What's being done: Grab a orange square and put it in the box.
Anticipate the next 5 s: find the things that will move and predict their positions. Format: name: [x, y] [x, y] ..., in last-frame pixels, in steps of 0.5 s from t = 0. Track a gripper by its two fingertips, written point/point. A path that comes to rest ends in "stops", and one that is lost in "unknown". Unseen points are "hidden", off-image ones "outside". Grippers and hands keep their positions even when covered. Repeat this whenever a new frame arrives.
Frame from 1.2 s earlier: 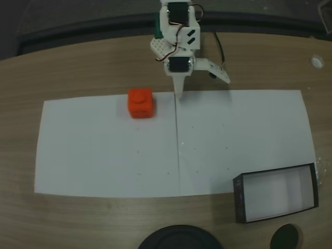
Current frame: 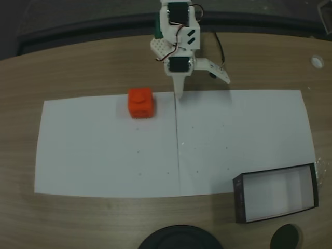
orange block: [141, 103] [141, 103] [141, 103] [141, 103] [141, 103] [141, 103] [141, 103] [141, 103] [145, 104] [195, 137] [252, 170]
gripper: [179, 106]/[179, 106] [181, 106]/[181, 106] [129, 72]/[141, 83] [136, 79]/[154, 76] [129, 97]/[150, 72] [132, 101]/[151, 76] [133, 105]/[151, 80] [134, 107]/[152, 83] [134, 109]/[143, 96] [180, 146]/[180, 136] [258, 180]/[249, 168]

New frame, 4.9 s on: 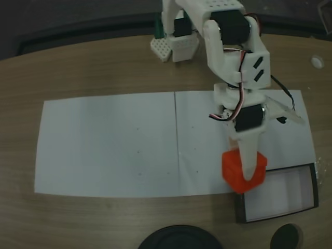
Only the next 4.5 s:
orange block: [244, 170] [284, 168] [287, 182] [255, 201] stops
gripper: [251, 177]/[242, 165] [294, 174]/[282, 163] [300, 187]/[289, 176] [291, 186]/[278, 166] [235, 33]/[235, 33] outside outside [174, 83]/[174, 83] [182, 113]/[182, 113] [181, 105]/[181, 105]

